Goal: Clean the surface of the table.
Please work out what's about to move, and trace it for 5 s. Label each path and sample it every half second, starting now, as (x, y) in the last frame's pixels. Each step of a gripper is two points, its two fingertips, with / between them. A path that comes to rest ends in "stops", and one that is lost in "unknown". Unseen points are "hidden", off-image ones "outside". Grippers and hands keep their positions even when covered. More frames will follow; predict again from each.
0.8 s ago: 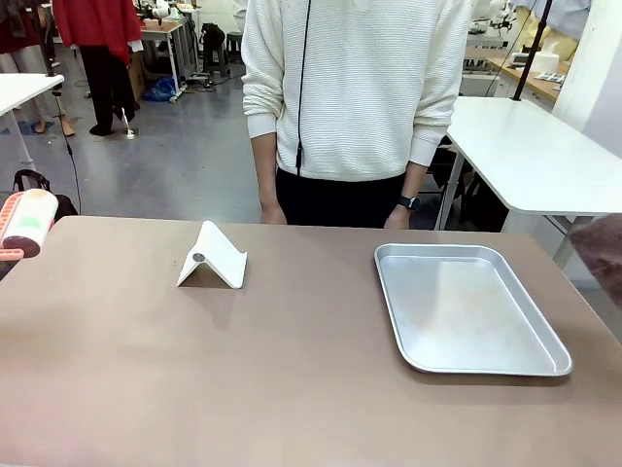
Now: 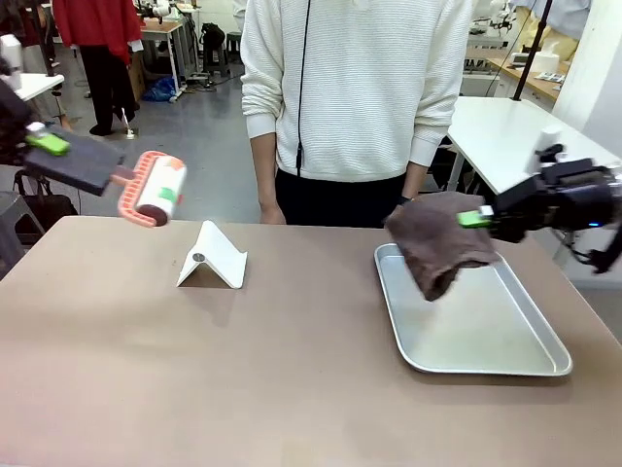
pink lint roller with black handle: (113, 176) (191, 191) (197, 194) (211, 205) (218, 222) (223, 239) (223, 243) stops
folded brown cloth: (440, 239) (363, 267) (363, 275) (341, 271) (323, 280) (336, 291) stops
robot's left gripper: (68, 153)/(67, 164) (160, 167)/(154, 174) (171, 171)/(165, 179) (187, 183)/(181, 190) (198, 200)/(190, 206) (206, 213)/(198, 218) (209, 218)/(200, 223) (210, 219)/(201, 223) (211, 218)/(202, 223) (211, 219)/(202, 223) (215, 209)/(183, 226)
robot's right gripper: (456, 224)/(456, 222) (377, 249)/(377, 247) (374, 260)/(374, 258) (352, 257)/(352, 255) (331, 267)/(331, 265) (347, 284)/(346, 283) (348, 286)/(347, 285) (348, 284)/(347, 283) (348, 285)/(347, 283) (347, 285)/(346, 283) (350, 290)/(344, 279)

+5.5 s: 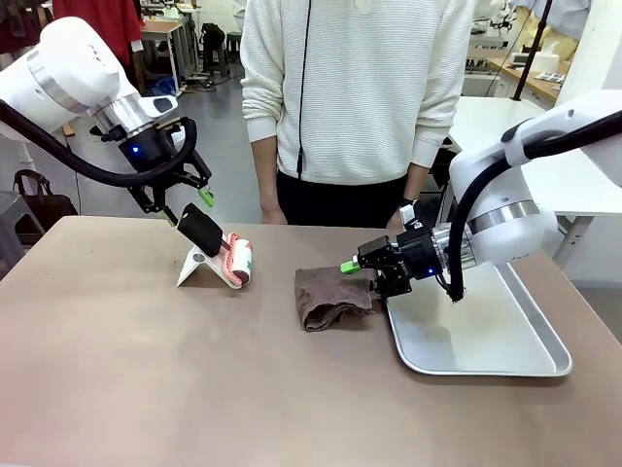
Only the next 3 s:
robot's left gripper: (212, 209)/(181, 226) (200, 194)/(162, 214) (165, 196)/(128, 216) (116, 208)/(97, 235) (78, 203)/(83, 239) (58, 191)/(76, 229) (60, 189)/(78, 227)
robot's right gripper: (353, 292)/(341, 271) (364, 284)/(342, 261) (394, 257)/(361, 241) (417, 256)/(395, 224) (538, 247)/(555, 197) (581, 281)/(615, 234) (581, 277)/(614, 229)

